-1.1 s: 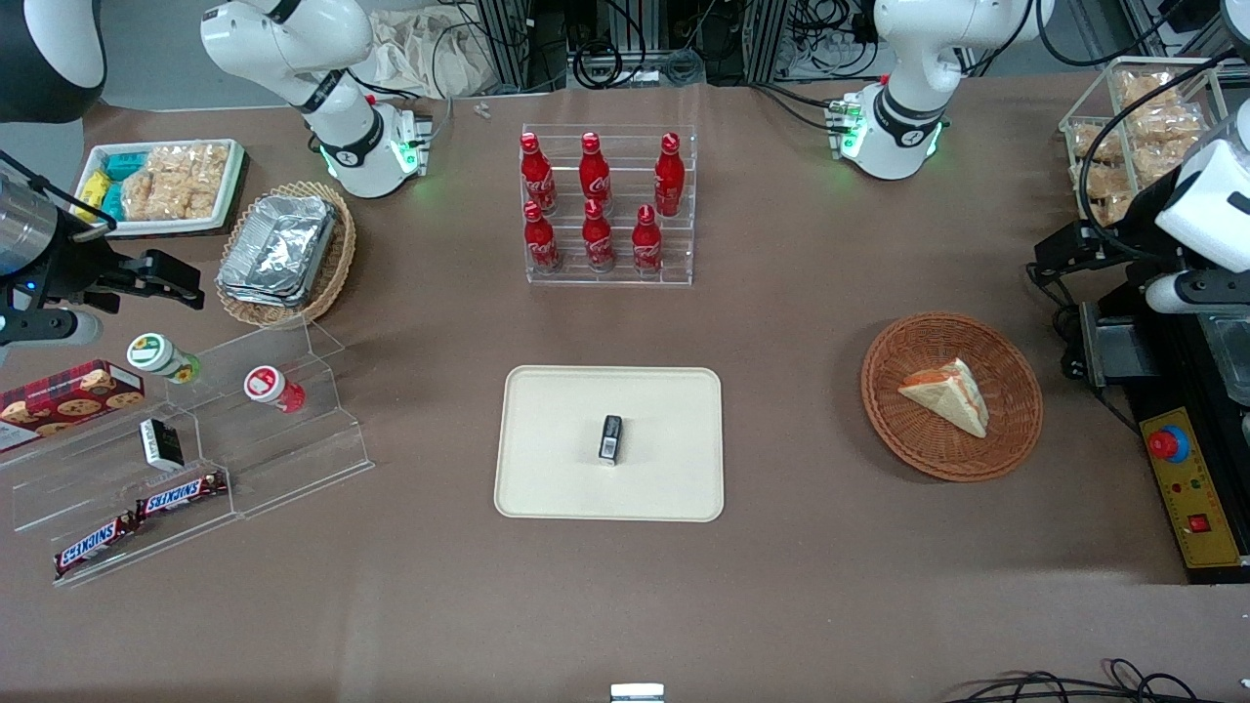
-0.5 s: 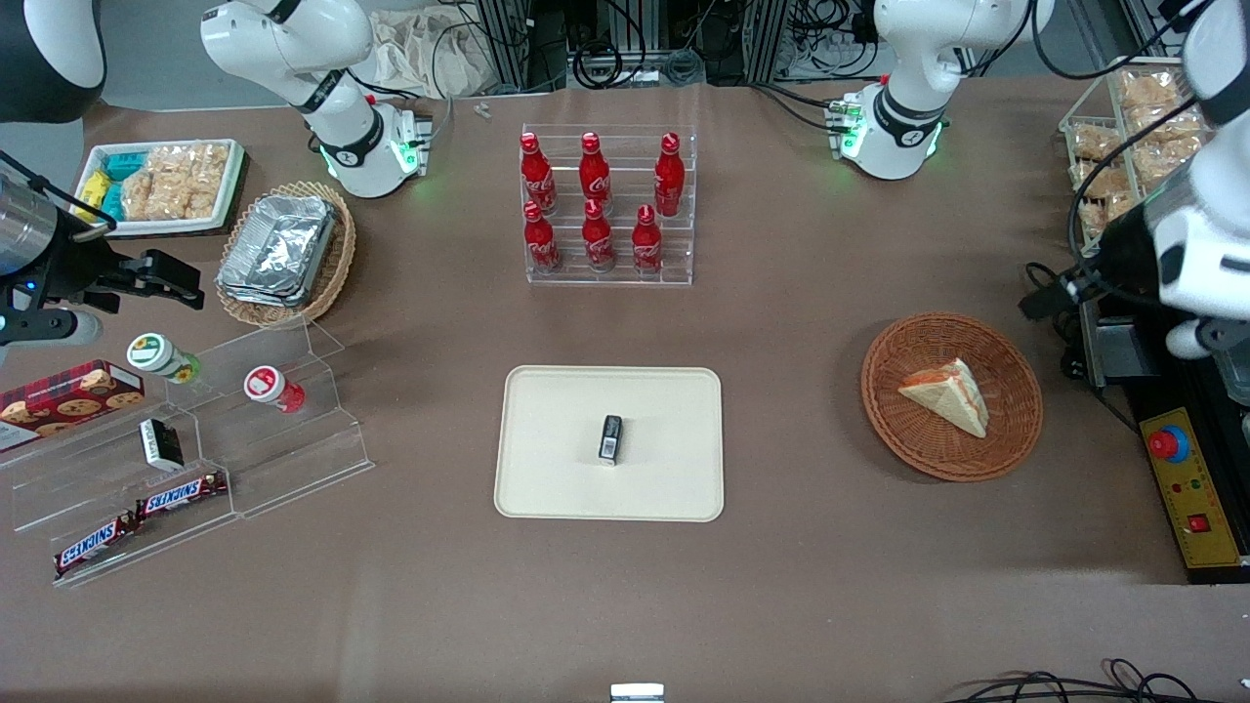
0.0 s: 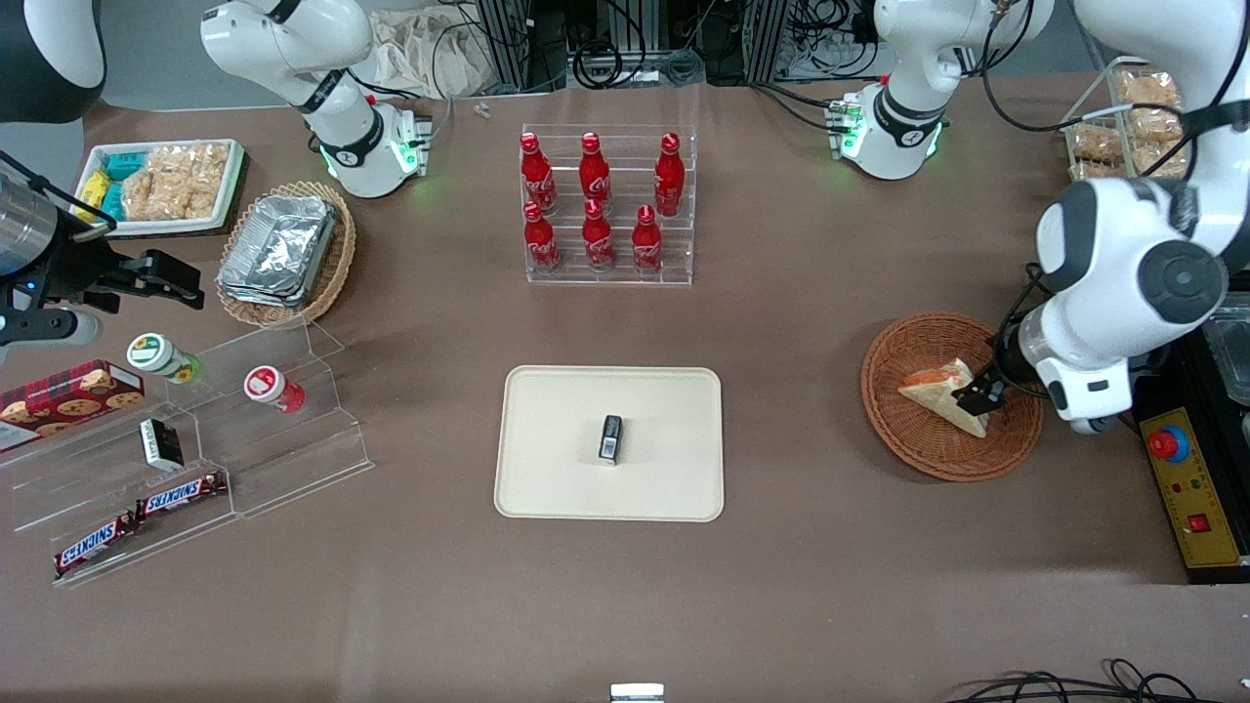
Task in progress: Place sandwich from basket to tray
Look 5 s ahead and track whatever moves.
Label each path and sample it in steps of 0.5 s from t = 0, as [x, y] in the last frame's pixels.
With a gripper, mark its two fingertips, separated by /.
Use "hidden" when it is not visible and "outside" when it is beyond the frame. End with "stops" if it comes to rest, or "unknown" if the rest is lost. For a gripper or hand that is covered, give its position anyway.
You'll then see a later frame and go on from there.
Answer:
triangular sandwich: [949, 394] [949, 394] [949, 394] [924, 366] [870, 349] [760, 387] [707, 423] [684, 454] stops
gripper: [969, 404]/[997, 354] [964, 405]/[983, 358] [945, 406]/[955, 376] [939, 381]/[948, 364] [874, 328]/[887, 326] [756, 354]/[769, 355] [703, 405]/[715, 405] [676, 444]/[702, 445] [668, 456]/[722, 450] [749, 432]/[811, 414] [852, 365]/[922, 356]

